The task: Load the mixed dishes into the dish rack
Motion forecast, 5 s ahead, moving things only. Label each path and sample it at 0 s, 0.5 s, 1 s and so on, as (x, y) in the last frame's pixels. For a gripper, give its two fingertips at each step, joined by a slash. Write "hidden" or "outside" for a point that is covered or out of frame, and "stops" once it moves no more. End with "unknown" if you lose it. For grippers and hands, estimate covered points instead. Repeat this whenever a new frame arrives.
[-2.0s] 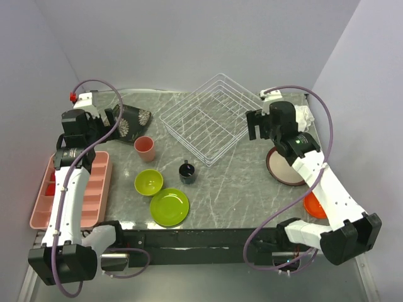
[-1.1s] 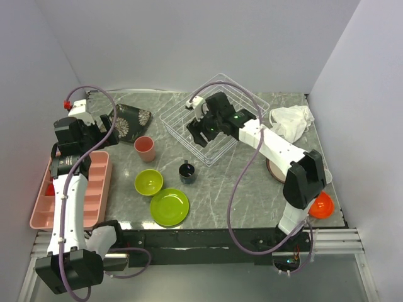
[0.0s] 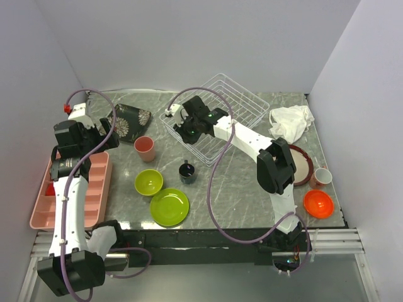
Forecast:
white wire dish rack: (215, 118) (217, 120) (230, 122) (234, 133) (235, 139) (235, 144) (235, 148) stops
pink plastic cup: (145, 148) (145, 148) (145, 148) (145, 148) (145, 148) (145, 148) (145, 148) (145, 148) (141, 146) (139, 129) (161, 117)
robot's left gripper: (95, 140)/(117, 134) (96, 140)/(118, 135) (99, 141)/(121, 136) (102, 141)/(123, 136) (114, 139)/(135, 139) (121, 138)/(140, 141) (130, 133)/(149, 140) (146, 143)/(156, 147) (150, 147)/(150, 147) (147, 125)/(147, 125) (166, 129)/(166, 129)
robot's right gripper: (184, 142)/(185, 141) (192, 145)/(192, 145) (219, 153)/(219, 153) (234, 169)/(234, 169) (241, 178)/(241, 178) (242, 188)/(242, 188) (242, 191)/(242, 180) (236, 160)/(244, 150) (237, 143)/(246, 137) (227, 106)/(243, 107) (216, 99)/(222, 111)

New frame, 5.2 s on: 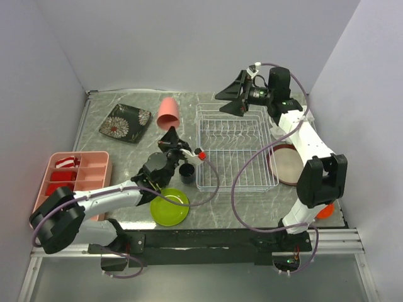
pink plastic cup: (168, 113) (182, 114) (196, 117) (198, 117) (199, 116) (205, 105) (222, 99) (240, 115) (247, 113) (249, 114) (247, 117)
robot's left gripper: (174, 127)/(174, 127) (193, 132)/(193, 132) (201, 133)/(201, 133) (203, 133)/(203, 133) (204, 133)/(204, 133) (197, 128)/(203, 140) (185, 135)/(194, 153) (179, 134)/(191, 152) (179, 136)/(192, 154) (180, 137)/(192, 156) (179, 139)/(192, 157)
robot's right gripper: (215, 97)/(219, 109) (210, 98)/(212, 112) (201, 102)/(203, 114) (201, 102)/(203, 112) (200, 103)/(202, 112) (206, 87)/(208, 94) (220, 93)/(228, 93) (238, 103)/(250, 102) (245, 101)/(259, 100) (246, 104)/(259, 103) (244, 111)/(257, 109)

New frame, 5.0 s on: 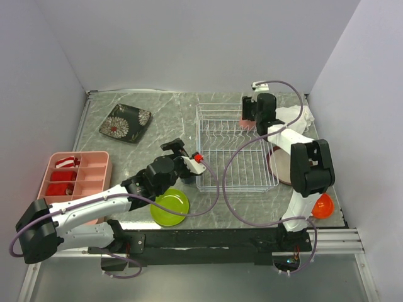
dark blue mug: (187, 173) (187, 173) (187, 173) (187, 173) (187, 173) (180, 168) (172, 153) (177, 145) (185, 140) (195, 137) (195, 137)
robot's left gripper: (179, 139)/(192, 157) (174, 138)/(188, 157) (176, 133)/(187, 149) (177, 158)/(185, 164) (177, 167)/(184, 171) (178, 169)/(178, 169) (169, 140)/(169, 140) (170, 147)/(170, 147) (185, 145)/(185, 145) (195, 144)/(195, 144) (194, 143)/(194, 143)
robot's right gripper: (244, 110)/(257, 109) (243, 121)/(262, 119) (252, 124)/(272, 122) (250, 130)/(270, 128) (248, 137)/(268, 135) (247, 137)/(266, 135) (230, 111)/(245, 111) (216, 112)/(226, 116) (204, 119)/(210, 126) (198, 121)/(202, 129) (195, 124)/(199, 130)

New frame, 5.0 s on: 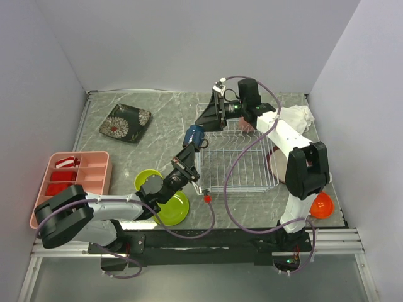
dark blue mug: (195, 137) (198, 135) (198, 135) (200, 134) (201, 125) (208, 114) (216, 110) (220, 110) (224, 112) (228, 115) (229, 117)
robot's left gripper: (194, 143)/(194, 143) (198, 140)/(198, 140) (198, 139)/(198, 139) (199, 139)/(199, 139) (184, 138)/(189, 146) (168, 135)/(177, 149) (163, 136)/(173, 151) (164, 139)/(174, 155) (167, 141)/(176, 157) stops
robot's right gripper: (195, 124)/(199, 130) (194, 125)/(197, 131) (194, 126)/(198, 131) (194, 127)/(199, 128) (194, 119)/(201, 114) (203, 110)/(212, 104) (208, 111)/(217, 103) (215, 106)/(223, 97) (217, 112)/(223, 102) (222, 116)/(227, 106) (223, 120)/(229, 108)

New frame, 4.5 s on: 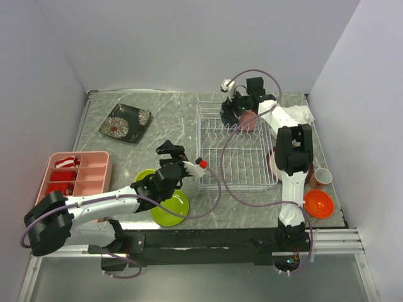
salmon patterned mug with handle: (321, 178) hidden hidden (321, 178) (321, 178) (321, 178) (322, 168) (305, 143) (244, 106) (213, 89) (202, 89)
robot's left gripper: (169, 140)/(178, 157) (170, 140)/(179, 157) (162, 134)/(175, 151) (156, 115)/(176, 131) (162, 113)/(182, 128) (163, 112)/(182, 127) (167, 108)/(187, 122) (163, 91)/(186, 102) (175, 105)/(183, 98) (184, 107)/(184, 97) (184, 104)/(184, 91)
robot's right gripper: (222, 117)/(227, 107) (223, 120)/(230, 108) (227, 105)/(239, 91) (281, 126)/(300, 121) (304, 163)/(319, 162) (309, 170)/(320, 170) (313, 176)/(313, 176) (313, 127)/(313, 127) (245, 125)/(245, 125) (214, 96)/(214, 96) (206, 92)/(206, 92)

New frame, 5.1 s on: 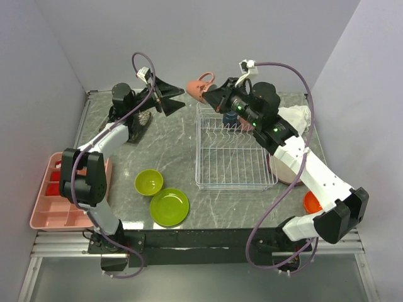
salmon patterned mug with handle: (201, 89) (198, 91) (195, 93) (192, 93) (190, 95) (191, 99) (192, 98) (199, 101) (206, 105) (207, 108) (210, 112)
robot's left gripper: (185, 104)/(184, 91) (186, 102)/(185, 89) (186, 101)/(185, 90) (187, 99)/(185, 89) (185, 100)/(184, 90) (184, 100)/(184, 92) (183, 98)/(185, 92) (187, 92)/(193, 92) (202, 100)/(210, 106) (204, 98)/(212, 105) (207, 102)/(215, 109)
robot's right gripper: (204, 93)/(204, 93) (200, 98)/(200, 98) (195, 98)/(195, 98) (191, 95)/(191, 95) (192, 101)/(192, 101) (187, 112)/(193, 111) (193, 126)/(204, 124) (225, 136)/(238, 132) (241, 136)/(255, 132) (246, 137)/(262, 131) (248, 136)/(265, 131)

